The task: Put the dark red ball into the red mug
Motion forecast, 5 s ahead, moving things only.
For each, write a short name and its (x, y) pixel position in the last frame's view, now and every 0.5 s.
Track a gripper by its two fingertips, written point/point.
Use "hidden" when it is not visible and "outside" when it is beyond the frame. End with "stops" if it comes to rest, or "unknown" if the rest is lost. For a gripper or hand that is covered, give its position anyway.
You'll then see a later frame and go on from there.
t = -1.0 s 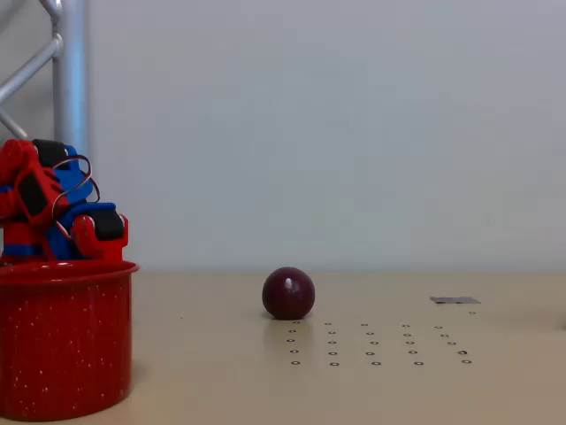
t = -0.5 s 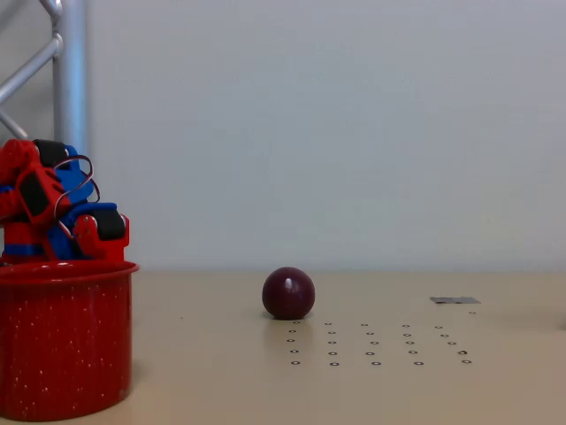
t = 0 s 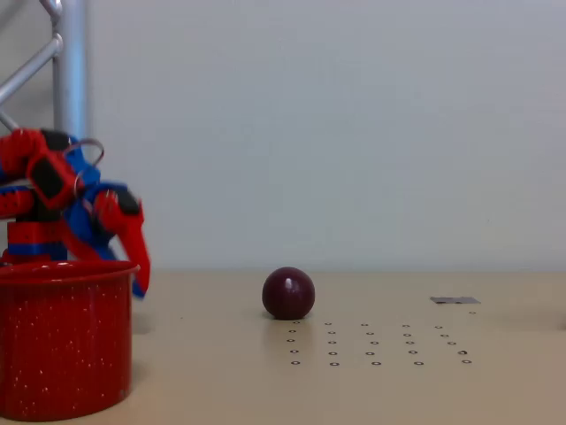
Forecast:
dark red ball: (288, 293) (288, 293) (288, 293) (288, 293) (288, 293) (288, 293) (288, 293) (288, 293) (288, 293) (288, 288) (289, 264)
gripper: (140, 301)/(140, 301) (186, 200)/(190, 198) (219, 217)/(255, 200) (288, 214)/(323, 187) (258, 247)/(284, 227) (271, 268)/(284, 252) (289, 290)/(304, 272) (289, 291)/(305, 272) (283, 296)/(293, 276) (287, 314)/(294, 293) (300, 317)/(303, 301)

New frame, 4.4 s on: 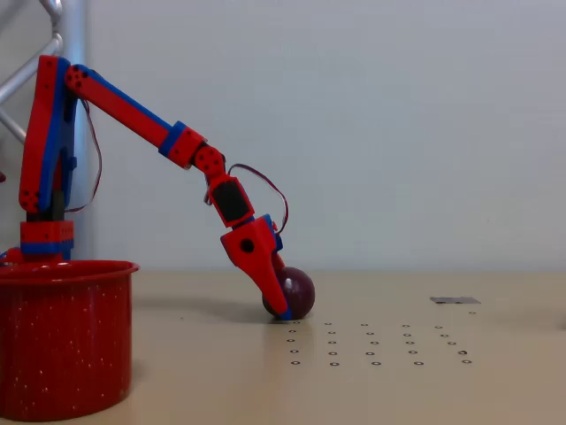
dark red ball: (288, 293) (289, 269) (289, 244) (290, 220) (255, 182) (181, 165) (98, 152) (37, 198) hidden hidden hidden
gripper: (286, 312)/(293, 292) (299, 317)/(303, 301) (309, 305)/(318, 287) (289, 247)/(315, 230) (248, 213)/(289, 200) (178, 164)/(241, 148) (68, 183)/(156, 166) outside/(100, 218) (30, 284)/(156, 234) (117, 216)/(141, 202) (149, 232)/(149, 232)

